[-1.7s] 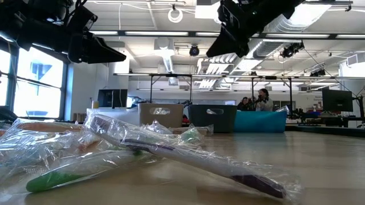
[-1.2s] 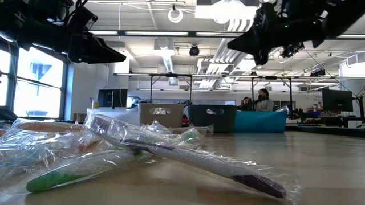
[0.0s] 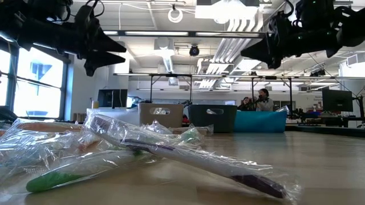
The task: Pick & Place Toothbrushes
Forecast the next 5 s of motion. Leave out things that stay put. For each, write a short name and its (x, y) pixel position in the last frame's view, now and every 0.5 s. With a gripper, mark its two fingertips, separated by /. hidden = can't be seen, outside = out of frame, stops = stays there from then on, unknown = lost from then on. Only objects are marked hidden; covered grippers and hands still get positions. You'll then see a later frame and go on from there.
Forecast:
robot's left gripper: (126, 60)/(127, 51) (124, 64)/(126, 55) (122, 71)/(124, 62) (121, 70)/(123, 59) (117, 72)/(120, 60) (116, 86)/(119, 76) (113, 99)/(118, 88) (119, 76)/(123, 63) (120, 81)/(125, 69) (118, 92)/(123, 80) (92, 110)/(100, 99)
robot's right gripper: (241, 53)/(241, 53) (241, 61)/(241, 61) (241, 60)/(241, 61) (240, 53)/(240, 53) (240, 50)/(240, 50) (240, 52)/(240, 52) (242, 60)/(242, 60) (243, 63)/(243, 64) (243, 65)/(243, 65) (243, 63)/(243, 63) (242, 62)/(242, 62)

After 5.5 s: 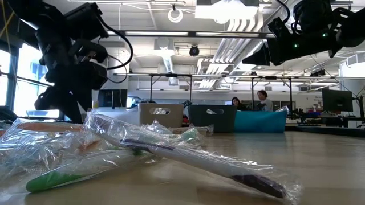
wrapped orange toothbrush: (59, 128) (59, 128) (59, 127) (59, 127) (58, 127) (56, 127) (50, 127) (48, 126) (53, 123) (90, 88) (131, 75)
robot's left gripper: (79, 121)/(89, 111) (80, 120)/(90, 109) (79, 116)/(88, 103) (69, 131)/(80, 121) (64, 137)/(75, 126) (62, 141)/(73, 130) (54, 135)/(58, 130) (58, 135)/(60, 132) (60, 132)/(62, 129) (86, 92)/(87, 88) (134, 80)/(134, 77)

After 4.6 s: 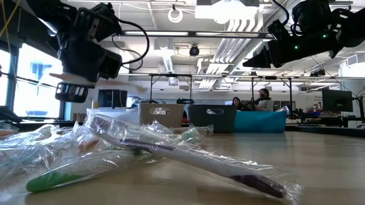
wrapped orange toothbrush: (96, 83) (135, 73) (161, 61) (178, 59) (194, 66) (204, 80) (205, 88) (205, 94) hidden hidden hidden
robot's left gripper: (91, 87)/(93, 83) (139, 78)/(140, 76) (160, 75)/(161, 74) (180, 66)/(181, 65) (194, 76)/(195, 75) (205, 91)/(206, 90) (202, 99)/(203, 98) (202, 105)/(203, 104) stops

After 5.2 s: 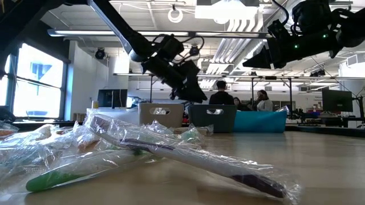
robot's left gripper: (201, 102)/(206, 99) (199, 91)/(202, 88) (180, 81)/(181, 76) (155, 61)/(155, 55) (139, 60)/(138, 53) (138, 61)/(137, 54) (138, 61)/(137, 54) (138, 61)/(137, 54) (138, 61)/(137, 54) (138, 63)/(137, 56) (105, 102)/(112, 96)

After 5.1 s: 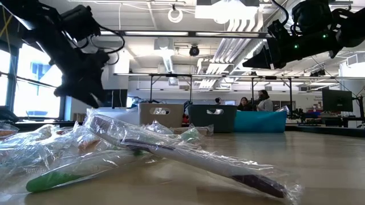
wrapped grey and white toothbrush: (90, 129) (90, 129) (90, 129) (90, 129) (90, 129) (90, 129) (90, 129) (90, 129) (90, 127) (93, 120) (107, 102)
robot's left gripper: (98, 106)/(106, 101) (91, 109)/(100, 105) (94, 114)/(103, 111) (89, 124)/(99, 122) (92, 126)/(101, 124) (92, 125)/(101, 124) (93, 125)/(100, 124) (95, 125)/(98, 124) (96, 124)/(97, 124) (101, 117)/(101, 117) (116, 83)/(116, 83)

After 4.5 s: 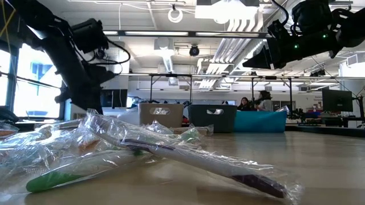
wrapped grey and white toothbrush: (93, 120) (107, 102) (121, 83) (136, 69) (155, 70) (175, 71) (192, 73) (200, 79) (202, 84) (202, 88) (204, 97)
robot's left gripper: (101, 117)/(101, 117) (116, 83)/(116, 83) (134, 55)/(134, 54) (148, 55)/(148, 55) (167, 56)/(167, 55) (184, 62)/(184, 61) (201, 58)/(201, 58) (204, 67)/(204, 66) (205, 73)/(205, 73) (205, 80)/(205, 80) (205, 89)/(205, 89)

